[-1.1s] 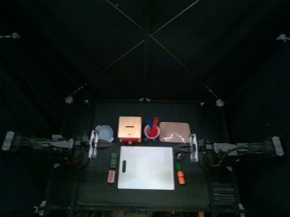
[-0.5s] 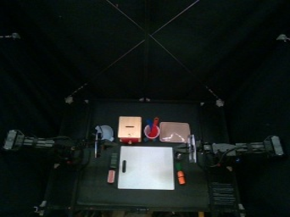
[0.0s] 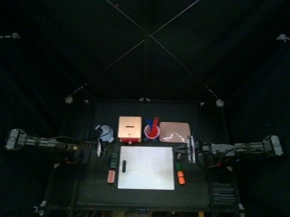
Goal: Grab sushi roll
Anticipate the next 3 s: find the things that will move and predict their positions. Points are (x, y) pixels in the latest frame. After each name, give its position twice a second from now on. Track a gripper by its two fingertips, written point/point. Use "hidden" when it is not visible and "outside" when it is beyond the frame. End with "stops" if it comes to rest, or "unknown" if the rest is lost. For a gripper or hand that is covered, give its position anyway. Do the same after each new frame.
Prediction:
left gripper: (113, 148)/(112, 149) (112, 149)/(111, 151) (111, 151)/(110, 152) (110, 152)/(108, 152) (111, 152)/(105, 154) (114, 154)/(104, 158) (117, 158)/(106, 162)

